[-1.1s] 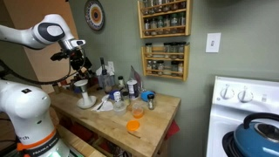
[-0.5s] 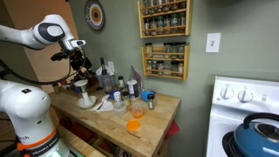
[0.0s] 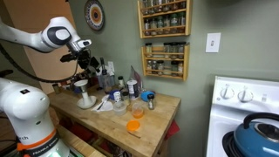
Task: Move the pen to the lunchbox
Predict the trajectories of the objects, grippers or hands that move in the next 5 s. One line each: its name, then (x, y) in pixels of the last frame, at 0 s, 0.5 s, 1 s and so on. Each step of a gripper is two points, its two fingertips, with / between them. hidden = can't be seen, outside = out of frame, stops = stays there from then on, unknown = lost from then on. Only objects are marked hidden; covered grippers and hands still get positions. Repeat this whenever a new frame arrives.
gripper: (99, 72)/(91, 73) (111, 81)/(103, 80) (113, 81)/(104, 80) (115, 89)/(108, 86) (116, 89)/(108, 86) (116, 93)/(111, 91) (118, 94)/(114, 93) (117, 93)/(116, 93) (113, 87)/(112, 87) (106, 89)/(105, 89) (105, 87)/(104, 88)

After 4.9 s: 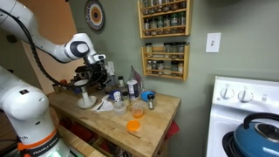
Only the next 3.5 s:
dark pen: (106, 82) (104, 88) (103, 92) (103, 98) (107, 100) (112, 102) (114, 104) (116, 106)
gripper: (105, 87)/(104, 87) (103, 93)/(101, 93) (102, 95)/(100, 95) (102, 99)/(100, 100) (109, 101)/(107, 101) (112, 100)/(110, 100) (113, 102)/(112, 103) (118, 102)/(113, 103)

